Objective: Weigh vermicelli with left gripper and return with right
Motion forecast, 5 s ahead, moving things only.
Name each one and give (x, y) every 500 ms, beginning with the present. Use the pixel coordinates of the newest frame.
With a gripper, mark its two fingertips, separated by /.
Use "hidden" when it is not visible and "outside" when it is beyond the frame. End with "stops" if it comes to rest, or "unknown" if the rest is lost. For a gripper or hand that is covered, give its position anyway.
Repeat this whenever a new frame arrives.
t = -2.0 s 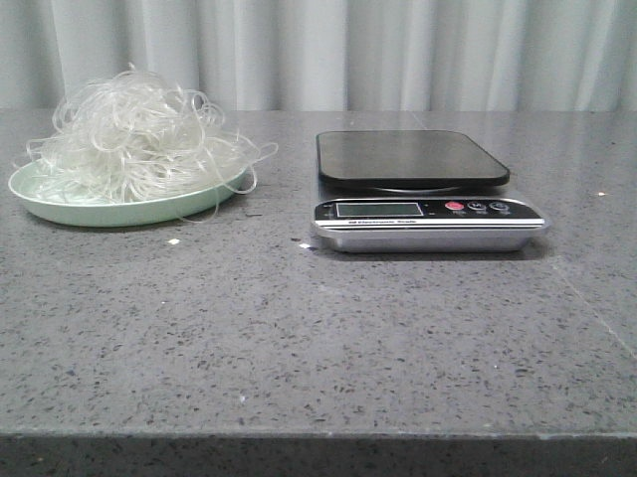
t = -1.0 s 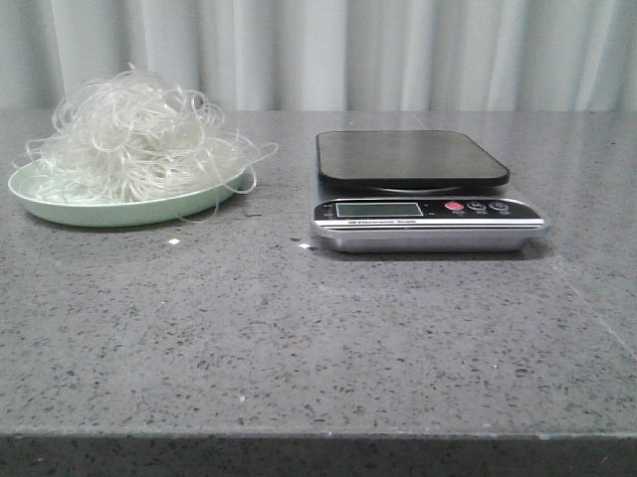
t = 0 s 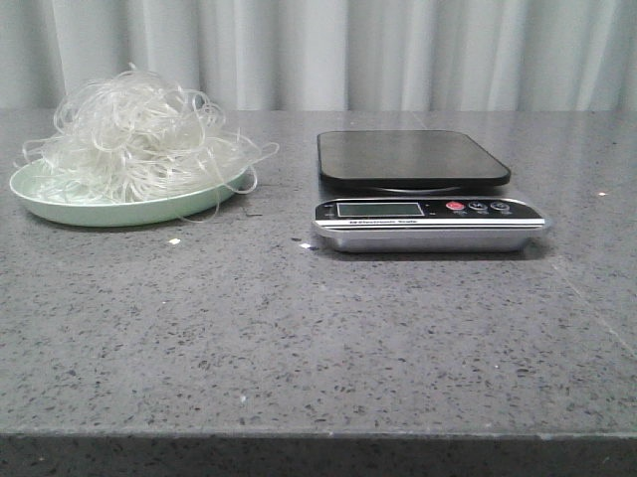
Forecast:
white vermicelli bundle: (139, 143) (139, 143) (139, 143) (140, 147) (140, 149) (140, 145) (140, 142) hidden (404, 61) (405, 114) (406, 114)
left gripper: outside outside outside outside (157, 135)/(167, 124) (148, 126)/(158, 116) (142, 121)/(153, 111) outside outside (408, 67)/(421, 54) (416, 66)/(431, 52)

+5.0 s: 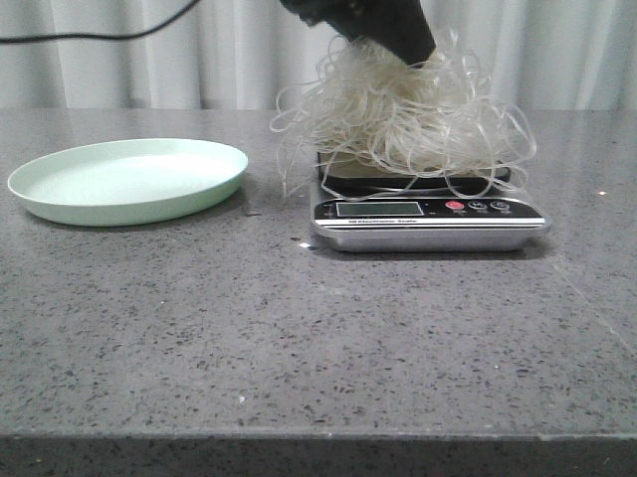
right gripper: outside outside outside outside outside outside outside outside (377, 20)/(440, 19) (384, 93)/(420, 91) outside

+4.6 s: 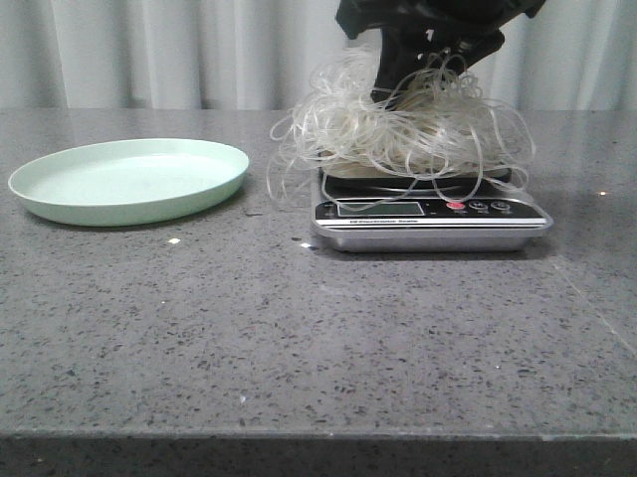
white vermicelli bundle: (401, 123) hidden hidden (145, 65) (144, 81) (141, 108) (138, 135) (137, 140) stops

